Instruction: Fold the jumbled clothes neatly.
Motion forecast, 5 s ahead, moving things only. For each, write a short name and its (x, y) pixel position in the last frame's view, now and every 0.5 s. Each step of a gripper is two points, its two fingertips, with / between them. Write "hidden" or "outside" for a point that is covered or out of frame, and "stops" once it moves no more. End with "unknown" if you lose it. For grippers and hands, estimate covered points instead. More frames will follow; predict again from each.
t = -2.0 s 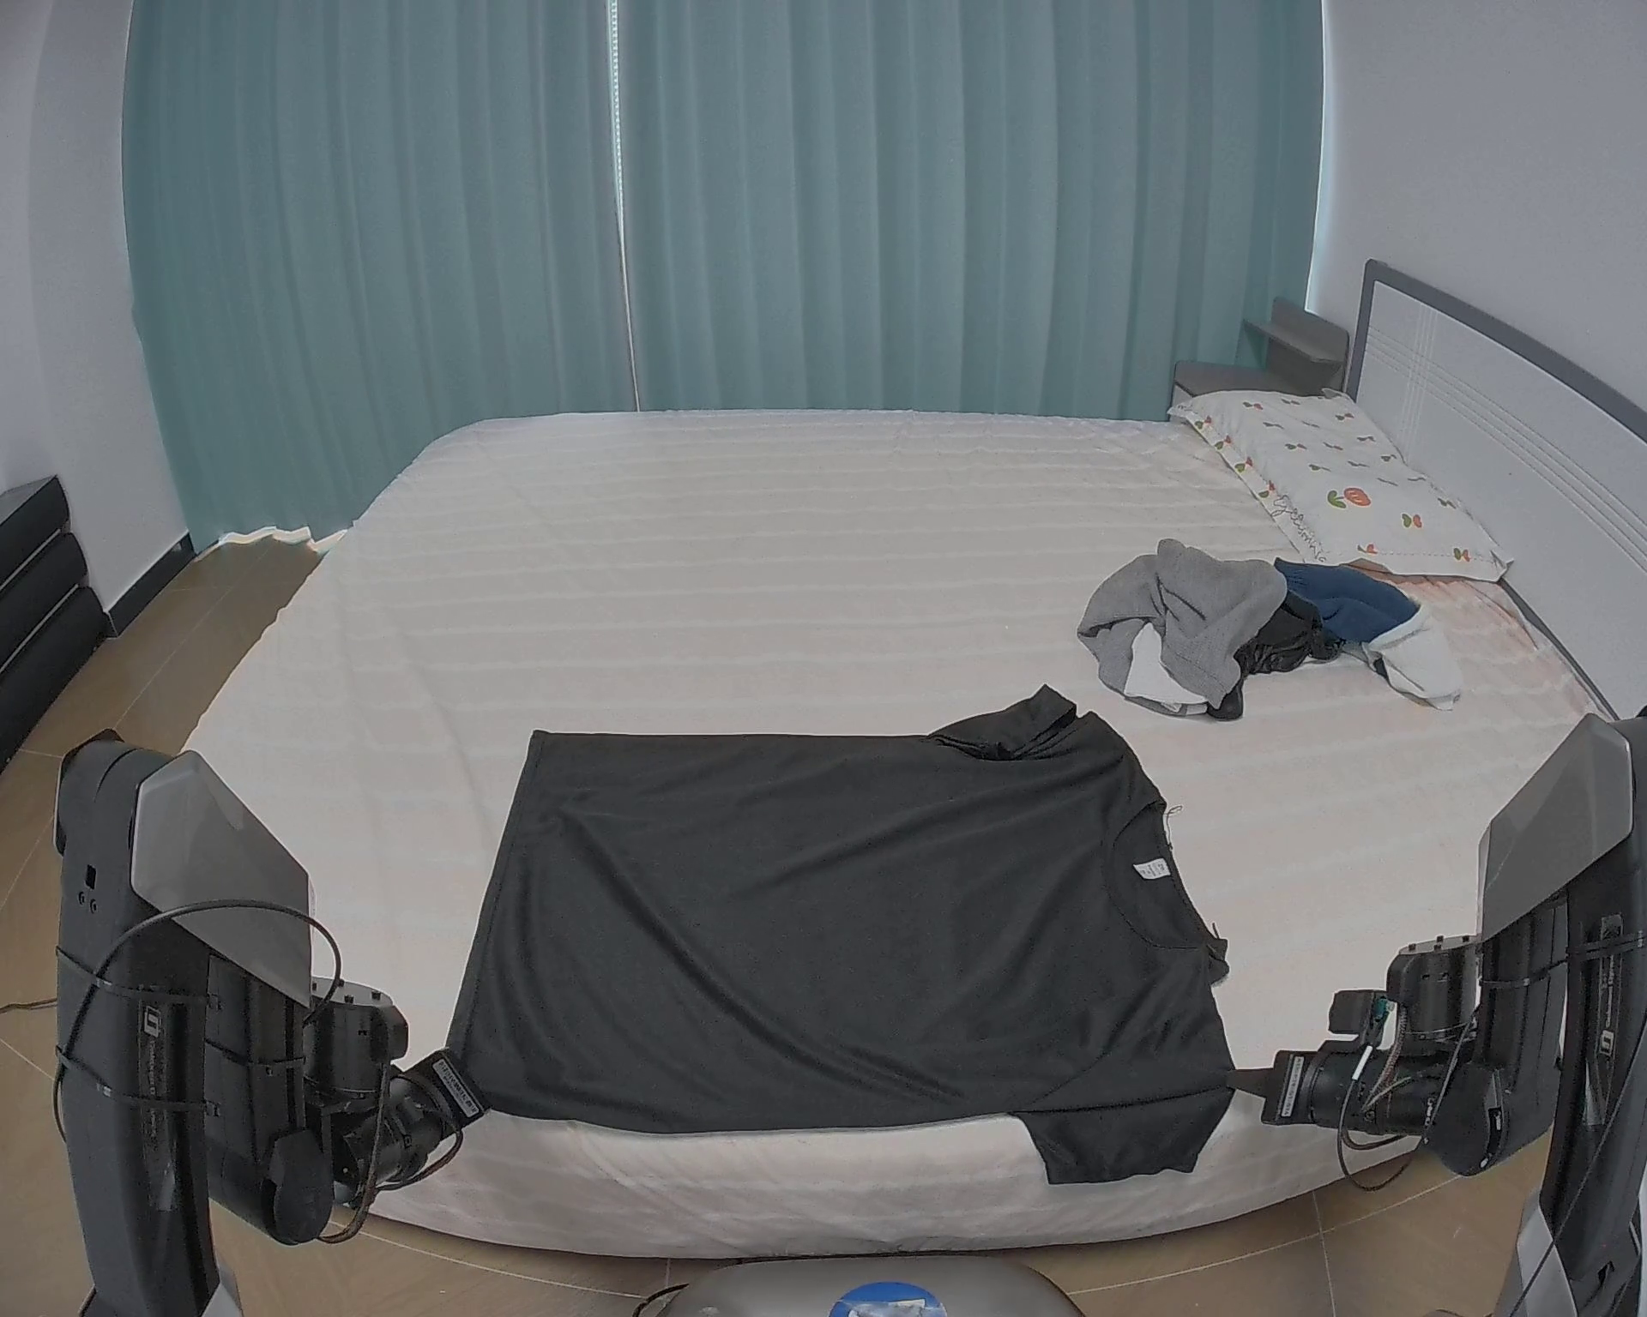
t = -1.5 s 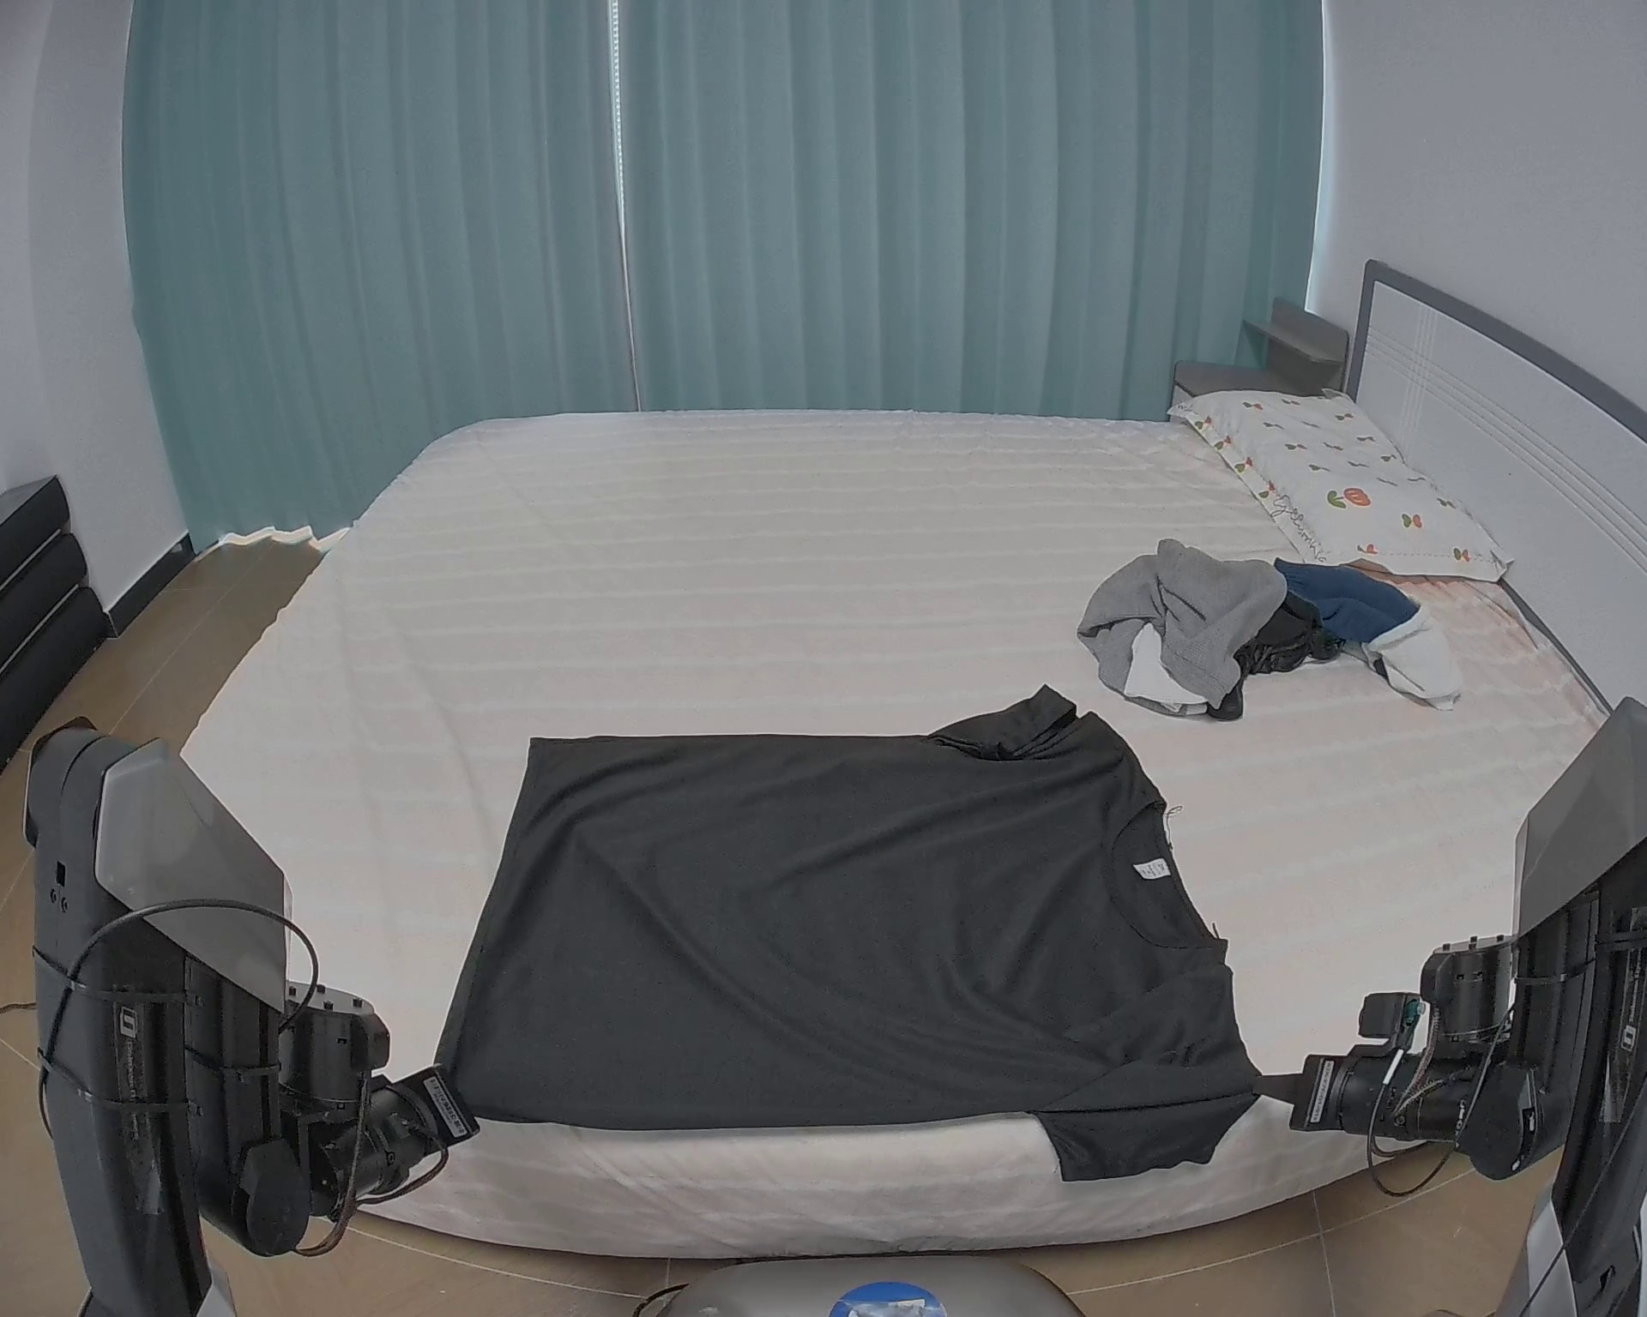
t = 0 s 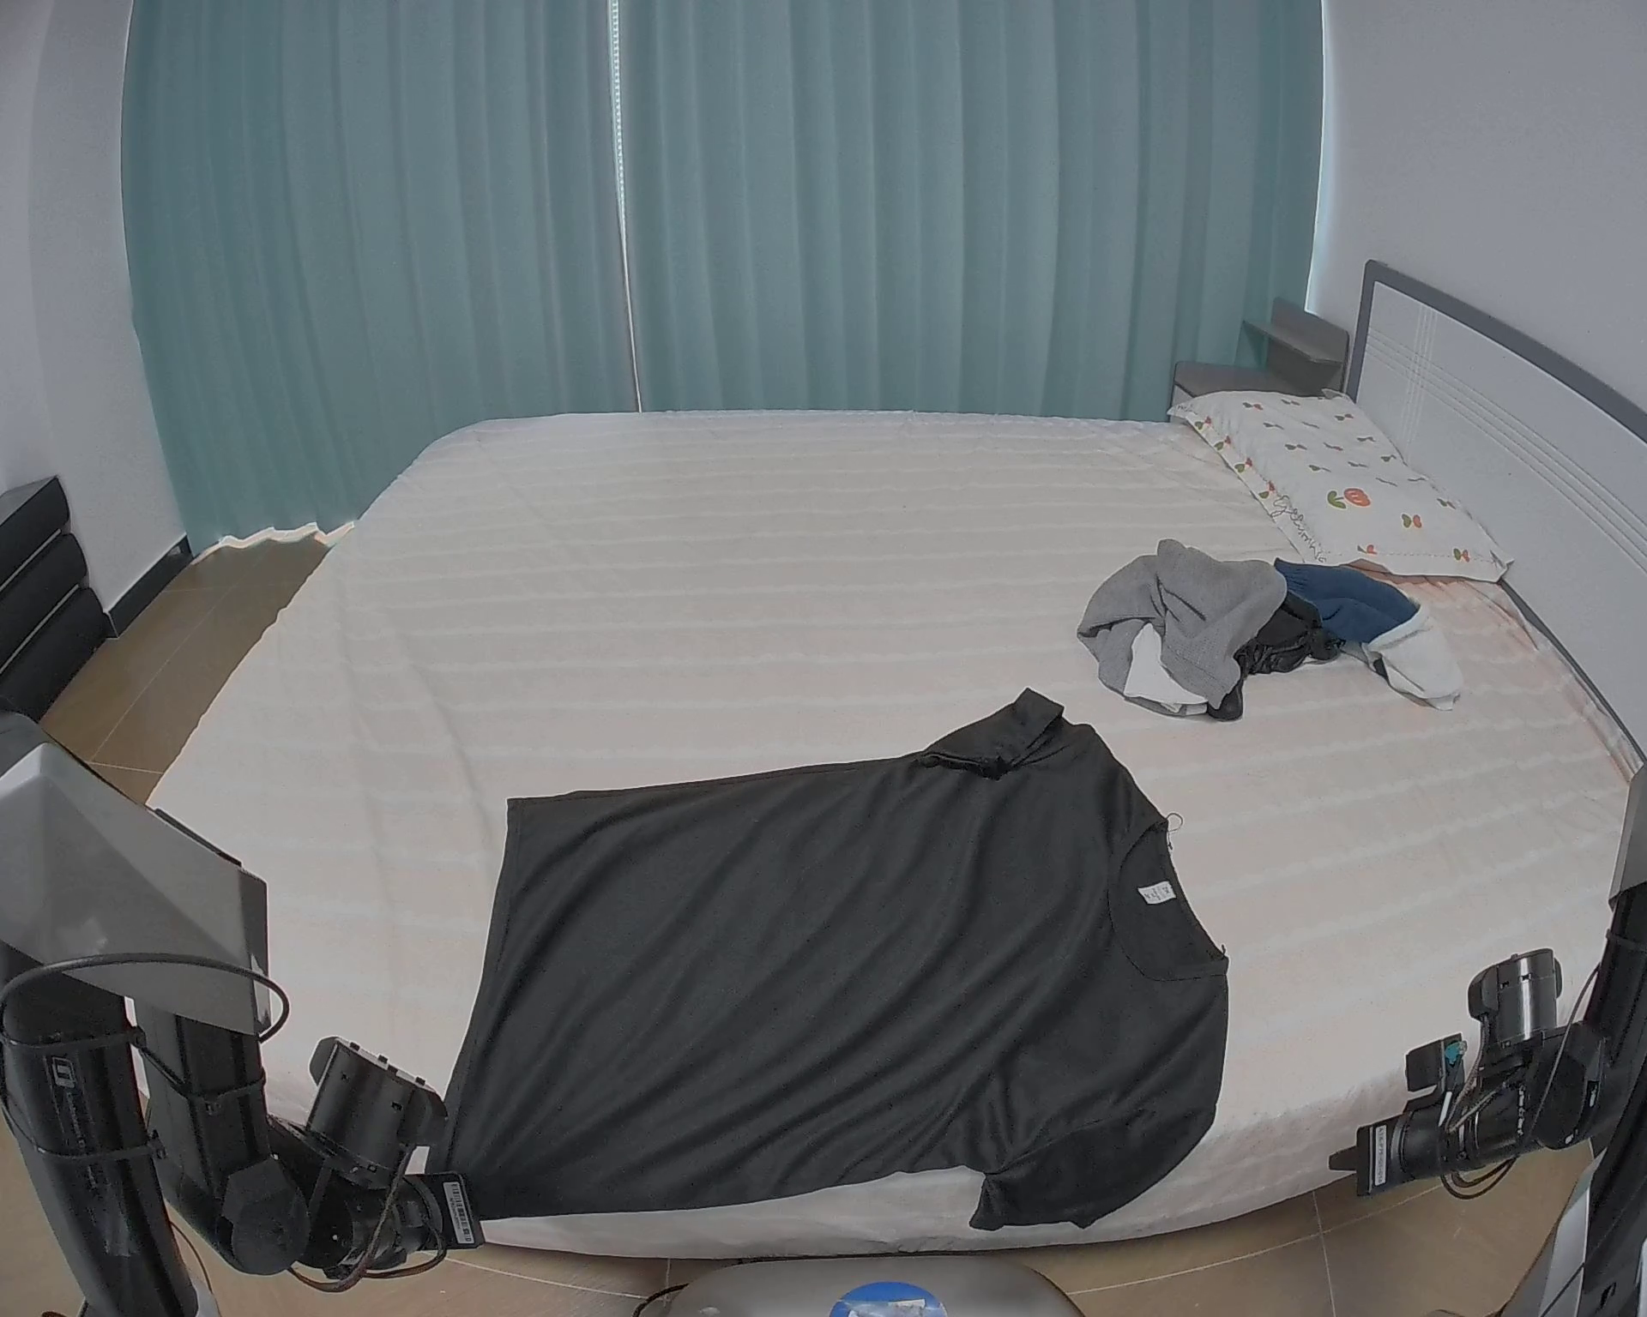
black T-shirt: (844, 972) (846, 970) (847, 970) (847, 968) (847, 954) (845, 942) stops
robot's left gripper: (433, 1210)/(439, 1210) (447, 1179)/(453, 1178) (457, 1150)/(463, 1148) (454, 1137)/(460, 1135) stops
robot's right gripper: (1335, 1152)/(1339, 1150) (1315, 1098)/(1319, 1097) (1203, 1021)/(1274, 1025) (1159, 985)/(1220, 993) (1185, 911)/(1189, 912) (1173, 852)/(1178, 854) (1175, 872)/(1240, 901) (1160, 1002)/(1229, 1007) (1151, 1039)/(1222, 1036) (1139, 1049)/(1216, 1042) (1181, 1051)/(1185, 1051)

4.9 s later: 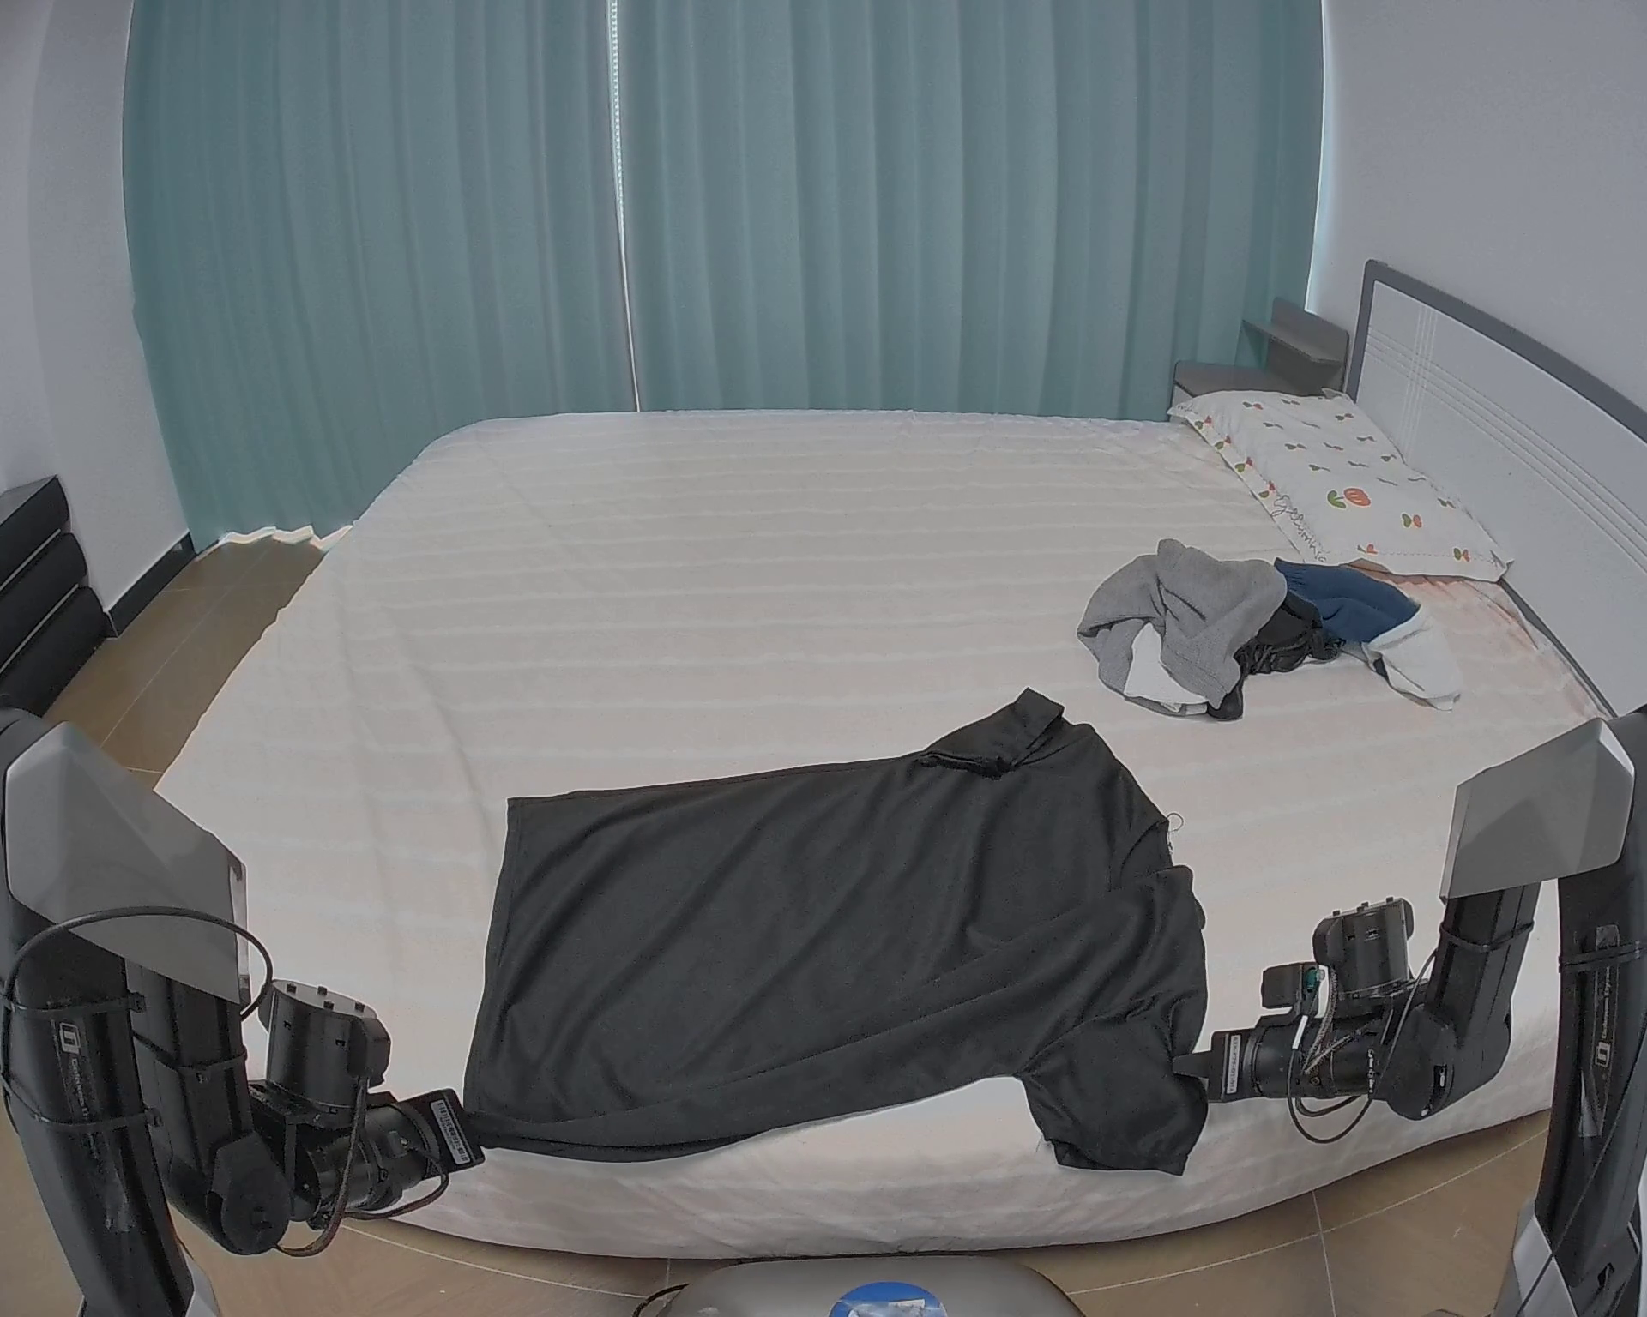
black T-shirt: (844, 939) (849, 939) (850, 952) (852, 965) (858, 982) (862, 998) (861, 999) (856, 956) (851, 942) stops
robot's left gripper: (457, 1128)/(462, 1127) (453, 1114)/(459, 1112) (432, 1121)/(437, 1120) (408, 1121)/(415, 1120) (402, 1155)/(408, 1154) (393, 1190)/(400, 1190) (398, 1176)/(405, 1176) (428, 1027)/(433, 1024) (432, 976)/(436, 973) (403, 1015)/(408, 1011) (404, 1008)/(409, 1005)
robot's right gripper: (1178, 1051)/(1182, 1051) (1219, 1065)/(1223, 1064) (1250, 1102)/(1254, 1101) (1257, 1123)/(1262, 1122) (1275, 1172)/(1279, 1170) (1295, 1185)/(1299, 1183) (1298, 1155)/(1303, 1153) (1282, 980)/(1286, 979) (1263, 903)/(1268, 903) (1263, 934)/(1268, 934) (1265, 923)/(1270, 922)

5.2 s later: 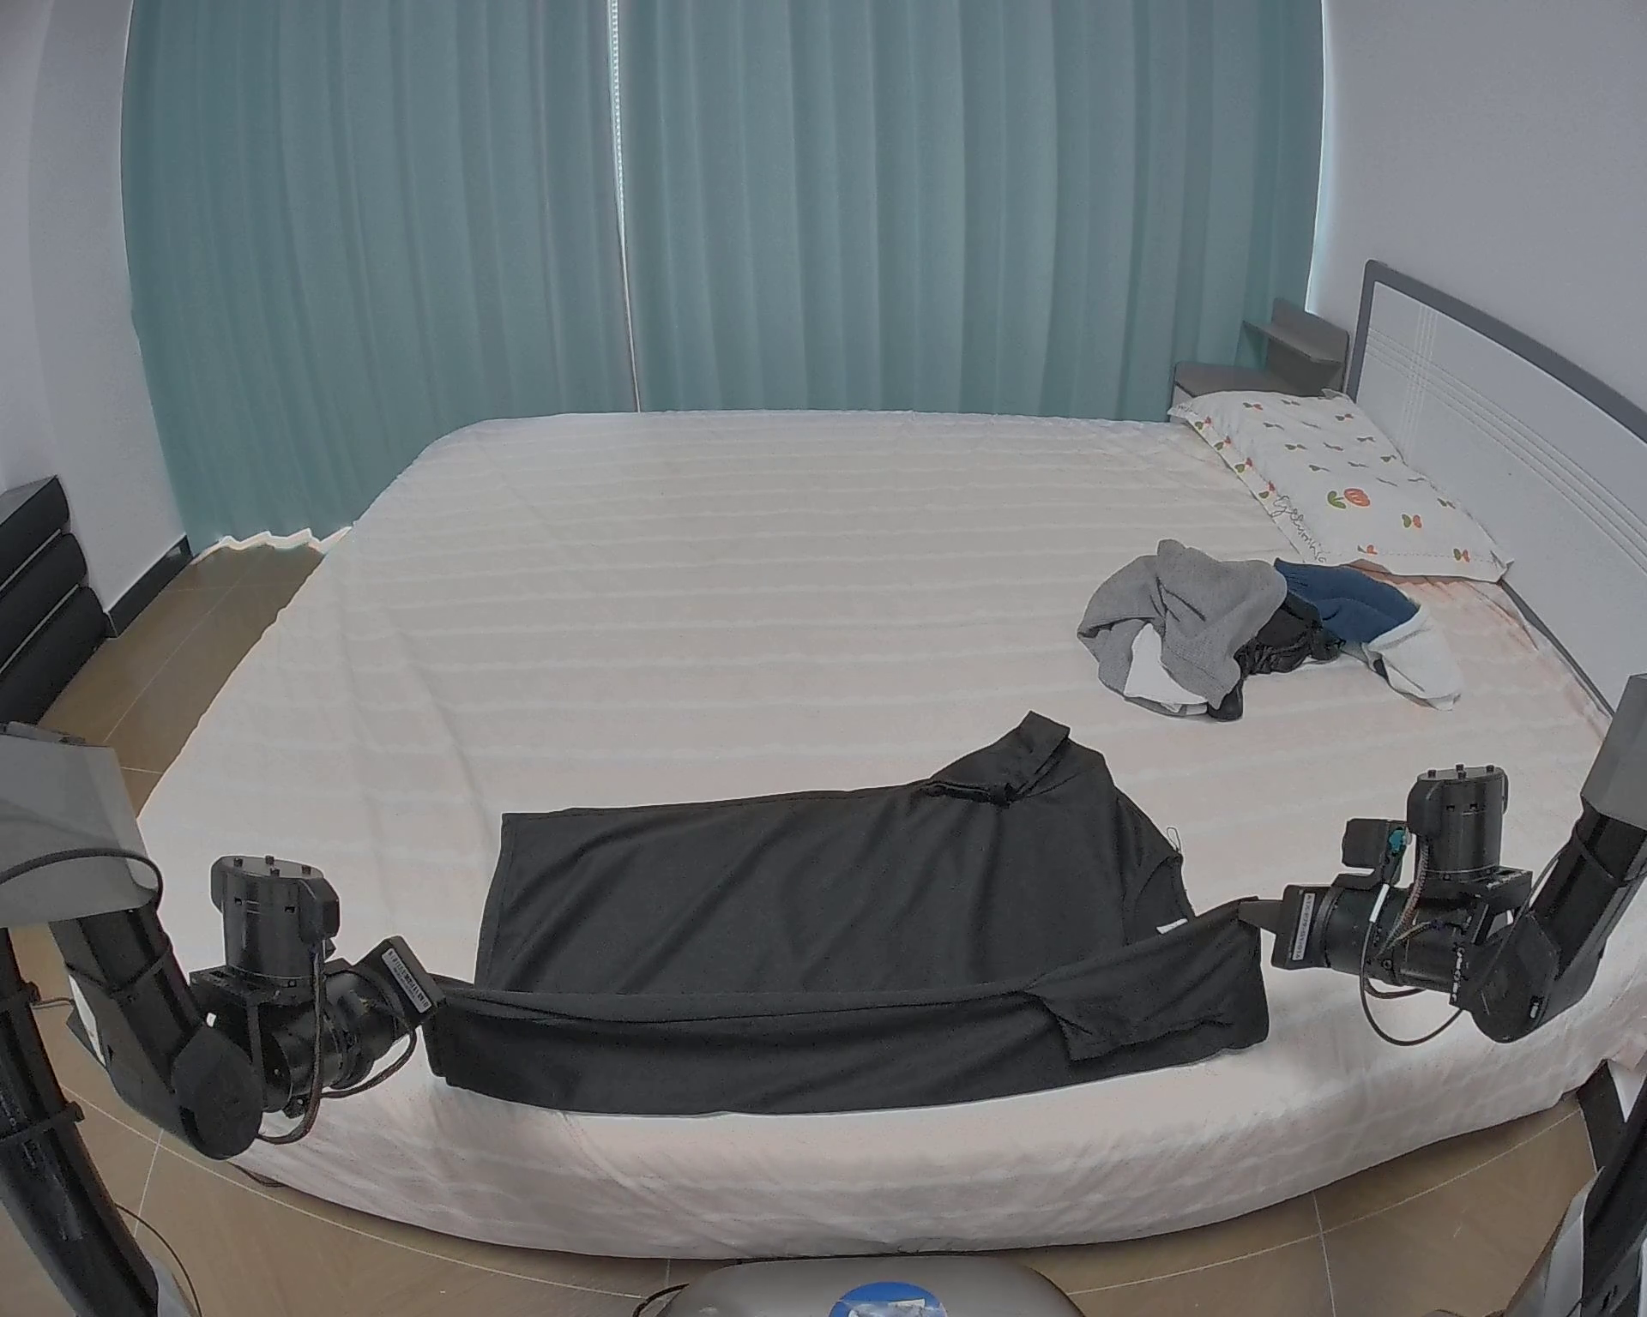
black T-shirt: (849, 944) (849, 939) (849, 939) (849, 945) (849, 983) (849, 1026) (849, 1016) (849, 994) stops
robot's left gripper: (420, 989)/(424, 986) (463, 965)/(467, 961) (446, 990)/(514, 933) (454, 1006)/(515, 924) (441, 1004)/(489, 913) (456, 1053)/(514, 975) (472, 1064)/(533, 990) (481, 1070)/(556, 1003) (503, 1057)/(589, 998) (481, 995)/(543, 913) (448, 976)/(507, 897)
robot's right gripper: (1249, 897)/(1253, 897) (1207, 885)/(1212, 885) (1158, 867)/(1227, 894) (1177, 811)/(1217, 890) (1185, 823)/(1218, 902) (1182, 834)/(1216, 912) (1181, 837)/(1215, 915) (1180, 836)/(1215, 914) (1176, 843)/(1213, 917) stops

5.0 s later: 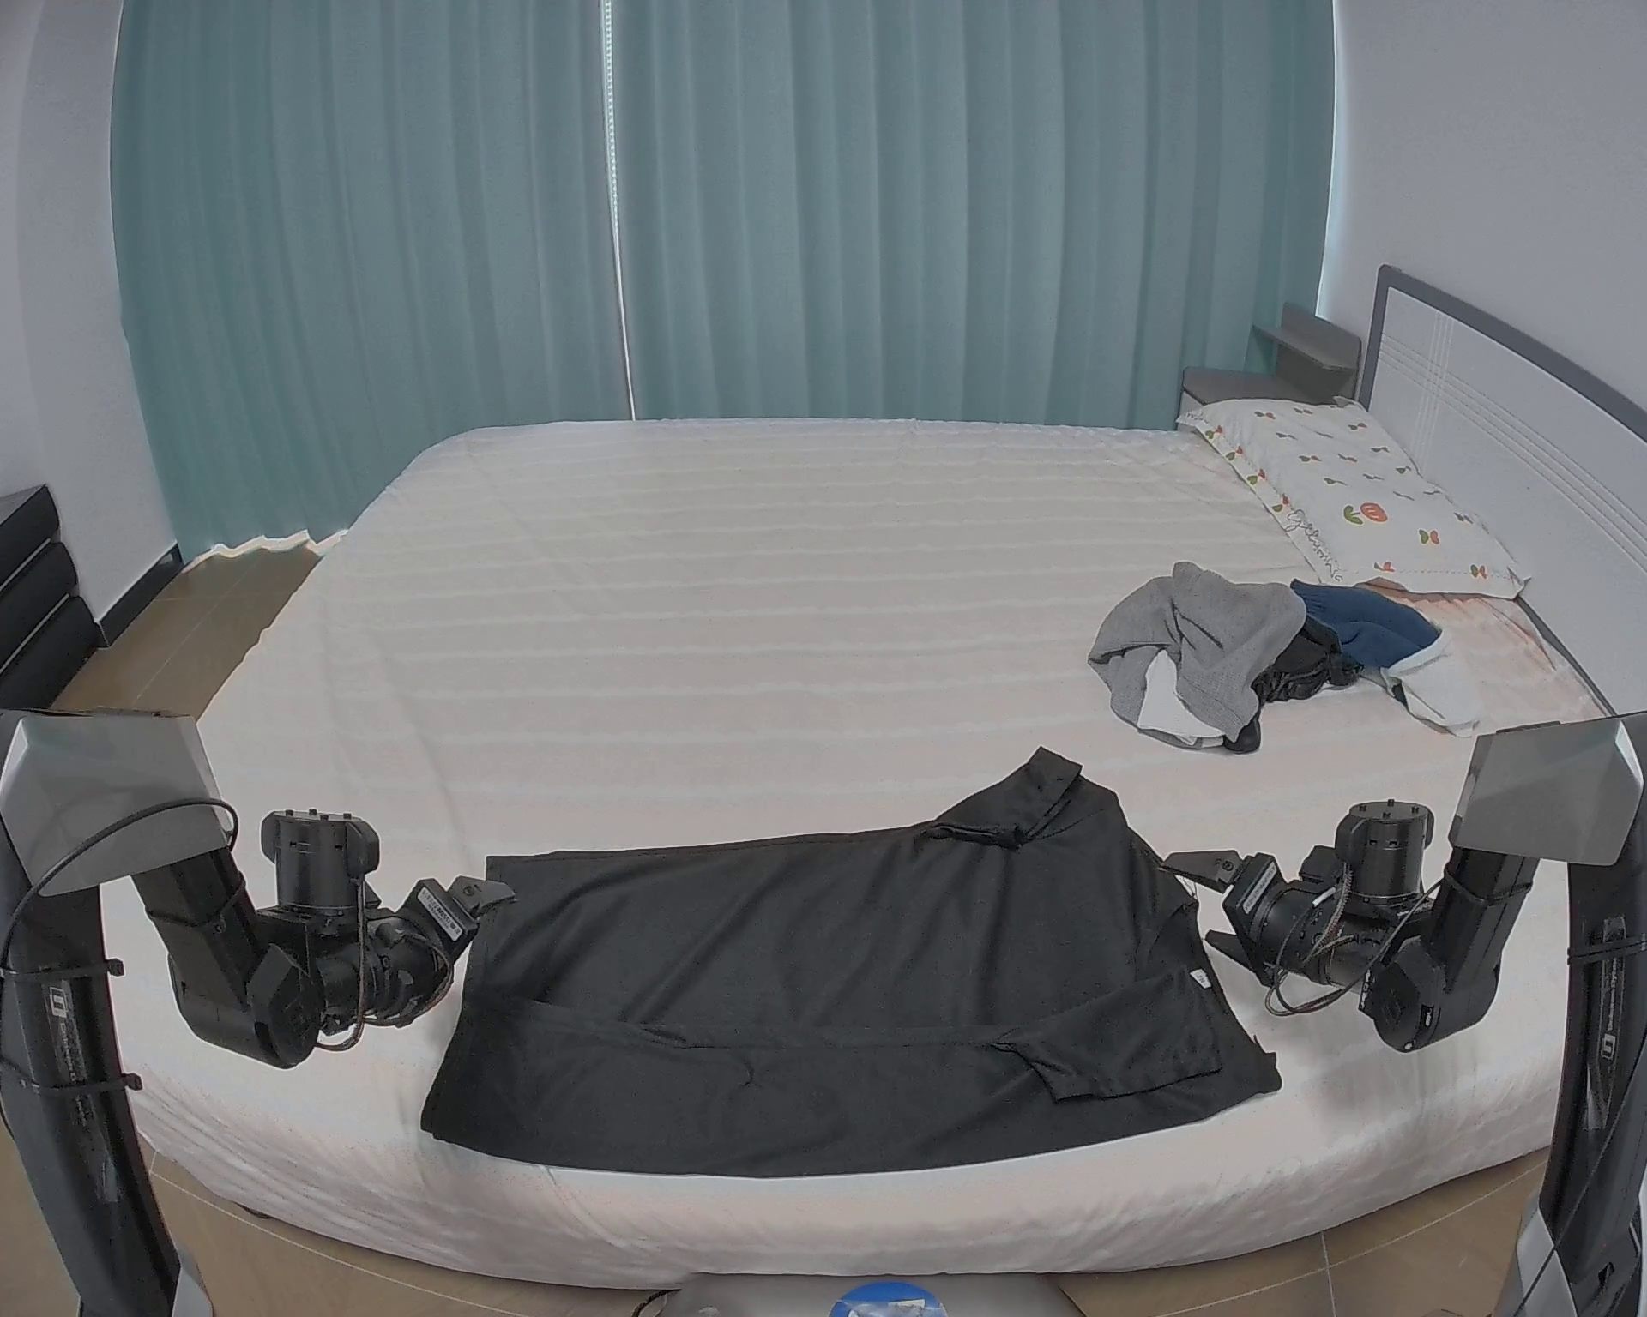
robot's left gripper: (448, 976)/(507, 897) (453, 972)/(522, 913) (462, 1010)/(538, 958) (468, 1006)/(509, 980) (467, 1002)/(472, 999) (447, 1004)/(451, 1000) (442, 999)/(446, 996) (443, 1000)/(447, 997) (443, 1001)/(448, 997) (443, 1000)/(448, 996) (425, 996)/(430, 994)
robot's right gripper: (1171, 853)/(1211, 924) (1168, 855)/(1208, 926) (1168, 856)/(1208, 927) (1168, 857)/(1209, 928) (1168, 880)/(1222, 933) (1152, 935)/(1217, 969) (1143, 952)/(1211, 979) (1134, 933)/(1201, 960) (1130, 947)/(1190, 970) (1181, 961)/(1185, 962) (1218, 932)/(1222, 933)

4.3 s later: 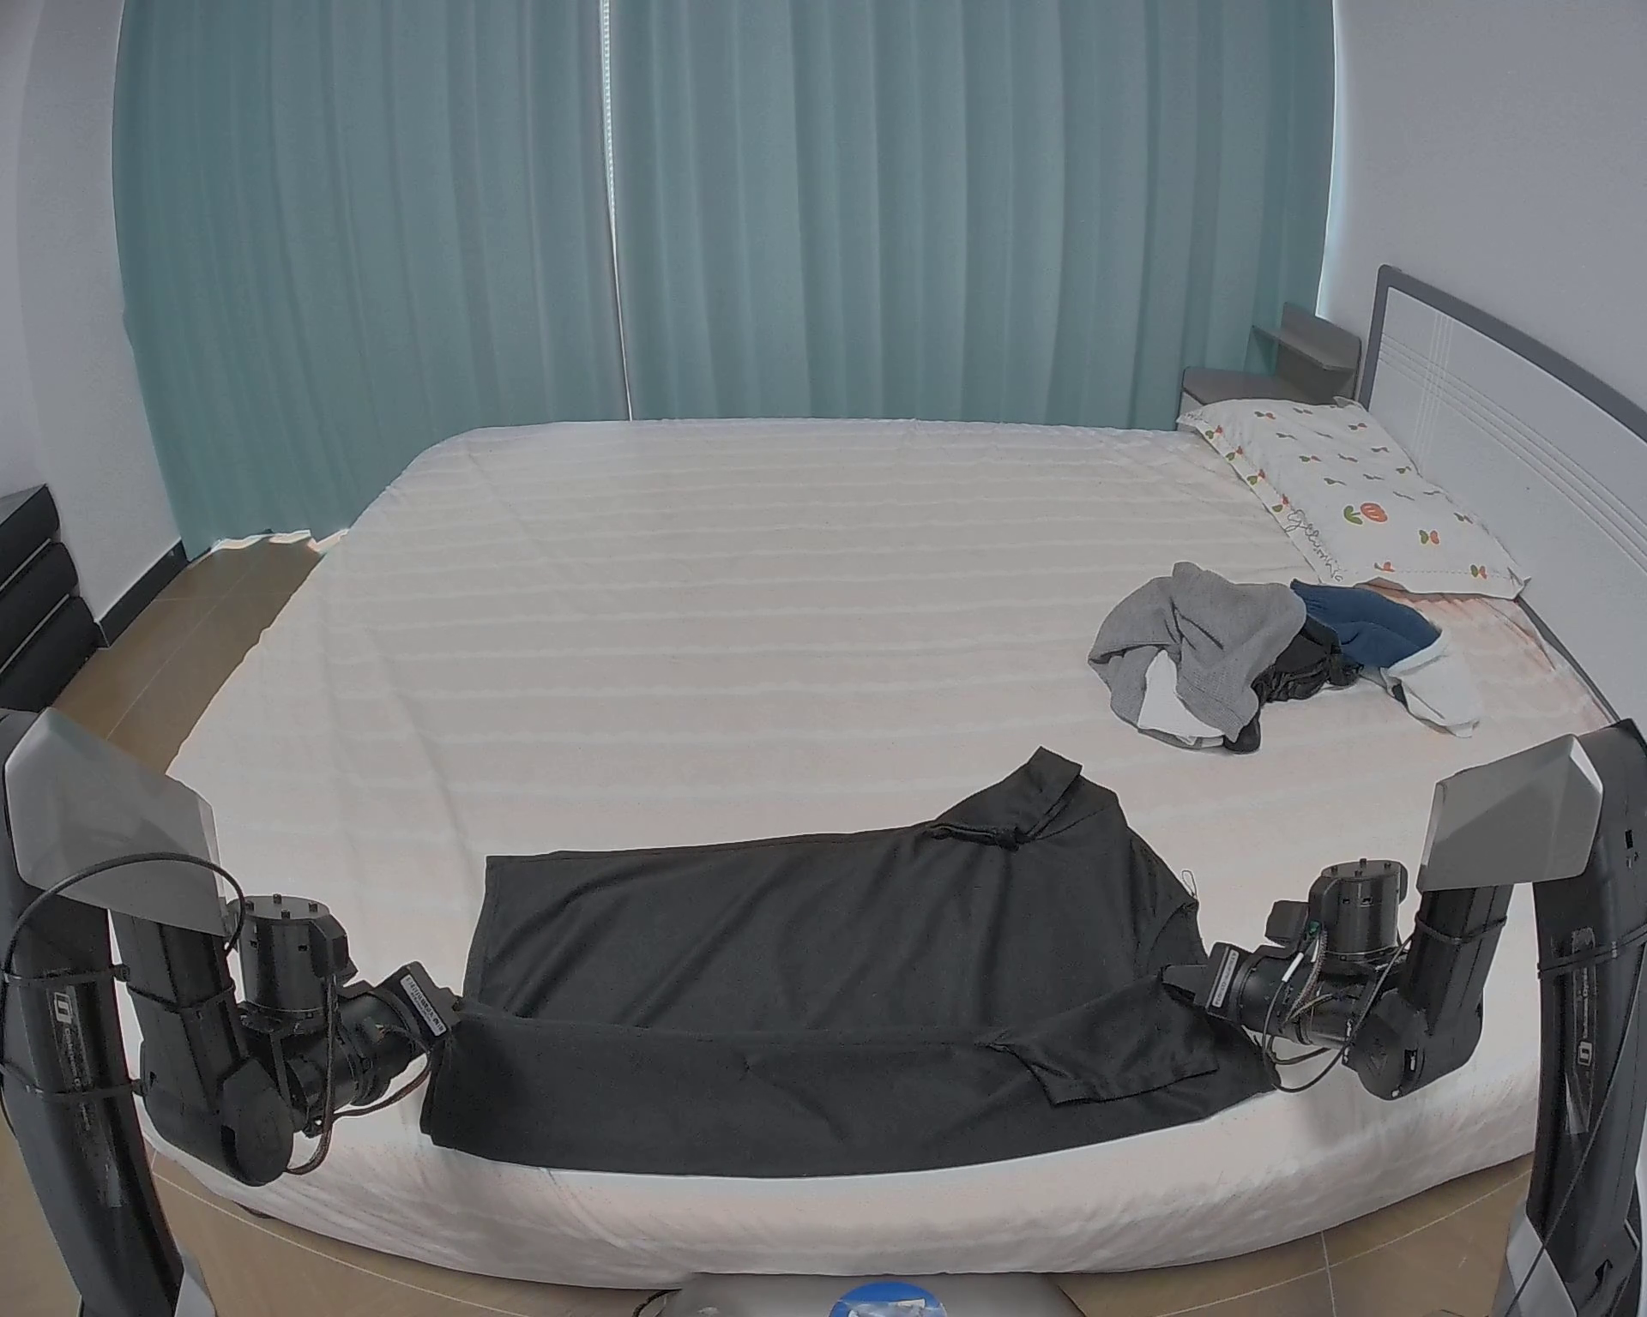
robot's left gripper: (443, 1001)/(448, 997) (437, 1001)/(442, 998) (415, 1014)/(420, 1012) (407, 1015)/(413, 1013) (397, 1073)/(403, 1071) (396, 1116)/(401, 1115) (416, 1076)/(421, 1074) (440, 1044)/(445, 1041) (446, 1030)/(451, 1028) (456, 1027)/(462, 1023) (424, 1045)/(501, 985)
robot's right gripper: (1171, 962)/(1174, 964) (1203, 943)/(1206, 944) (1240, 931)/(1243, 932) (1279, 969)/(1282, 971) (1288, 1023)/(1292, 1024) (1310, 1029)/(1314, 1030) (1294, 977)/(1298, 978) (1257, 934)/(1261, 935) (1232, 929)/(1236, 931) (1208, 938)/(1226, 943) (1185, 894)/(1238, 946)

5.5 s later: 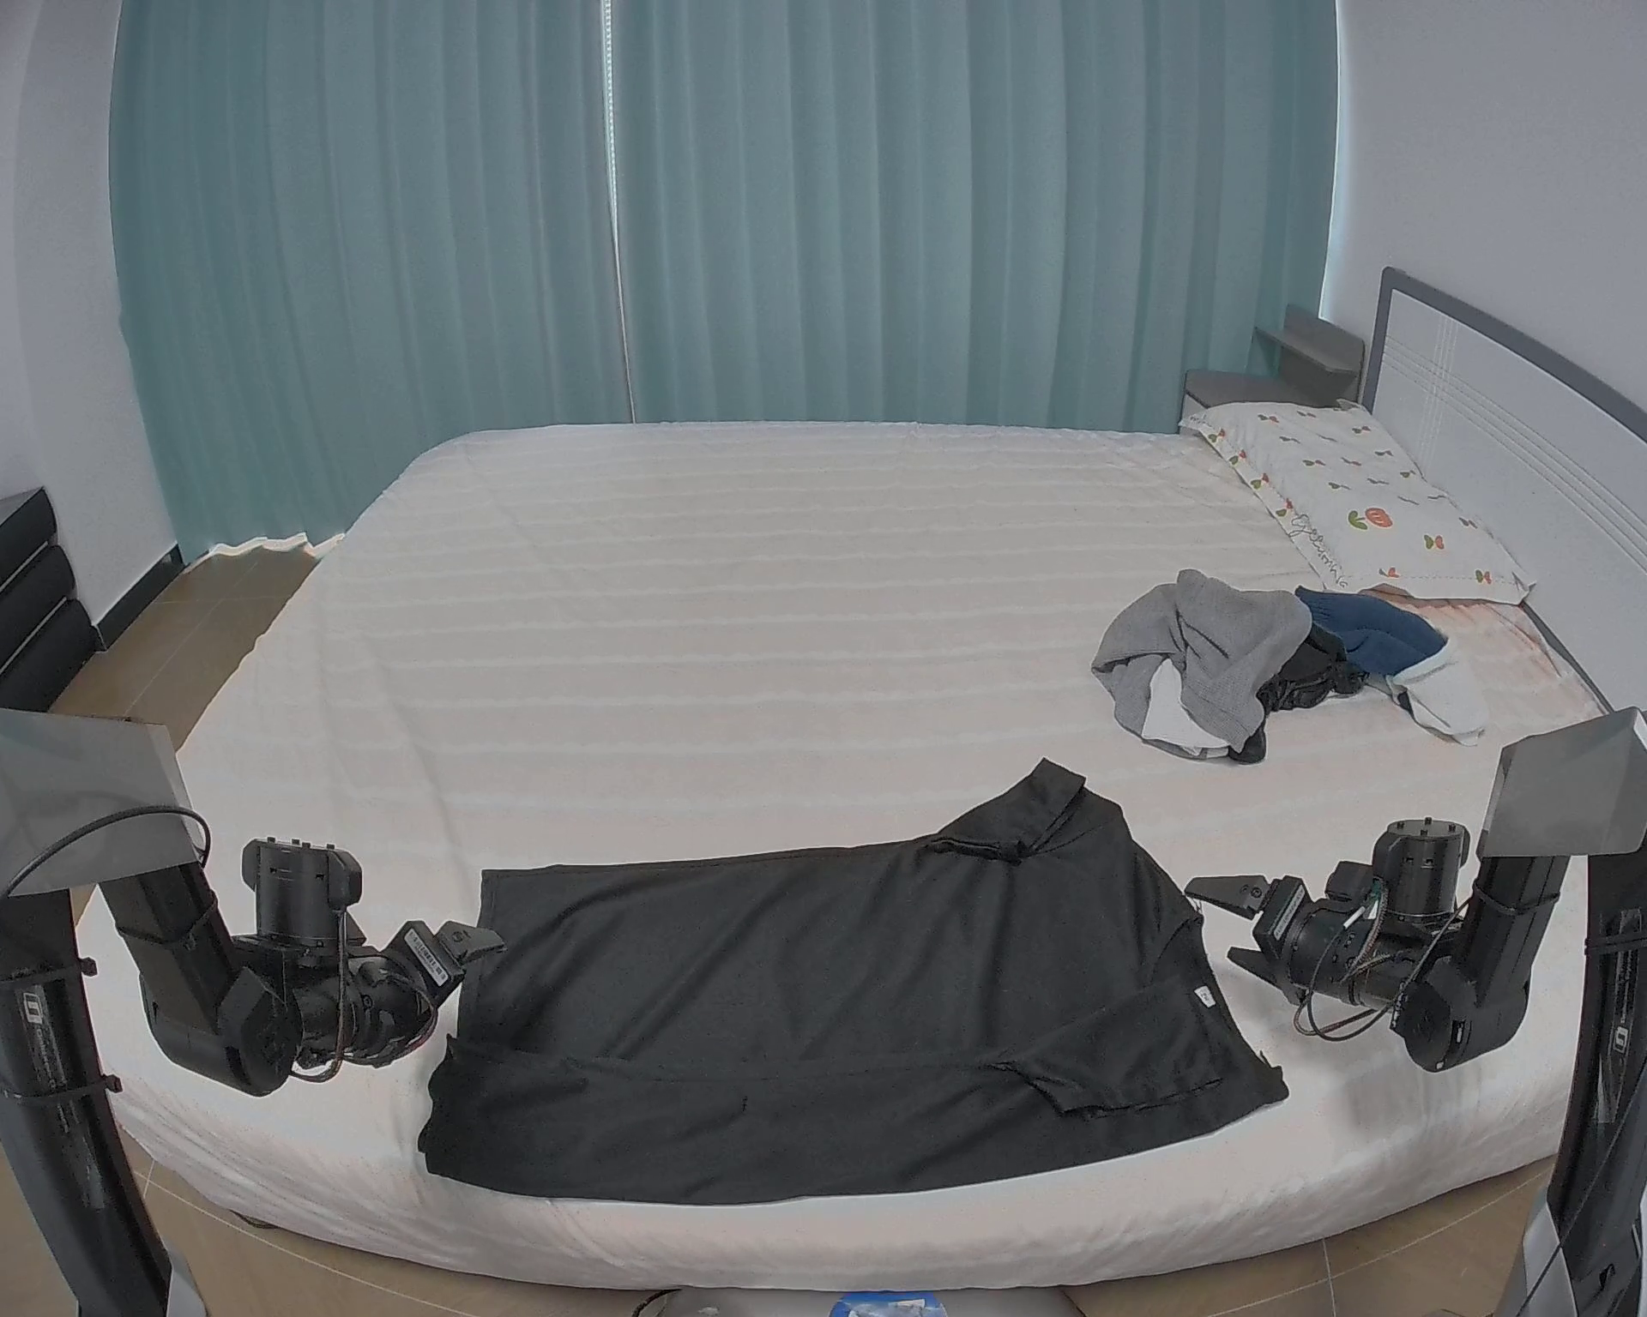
robot's left gripper: (430, 1021)/(496, 947) (432, 925)/(494, 846) (476, 842)/(543, 781) (475, 895)/(542, 839) (479, 896)/(539, 852) (491, 868)/(495, 865) (487, 860)/(490, 856) (485, 855)/(488, 852) (483, 851)/(486, 847) (471, 835)/(475, 831) (442, 805)/(445, 801)
robot's right gripper: (1194, 876)/(1234, 941) (1191, 887)/(1232, 952) (1189, 893)/(1230, 956) (1185, 902)/(1229, 962) (1185, 903)/(1229, 963) (1169, 861)/(1217, 919) (1130, 770)/(1197, 812) (1085, 782)/(1154, 817) (1109, 805)/(1121, 811) (1130, 767)/(1134, 770) (1162, 749)/(1165, 753)

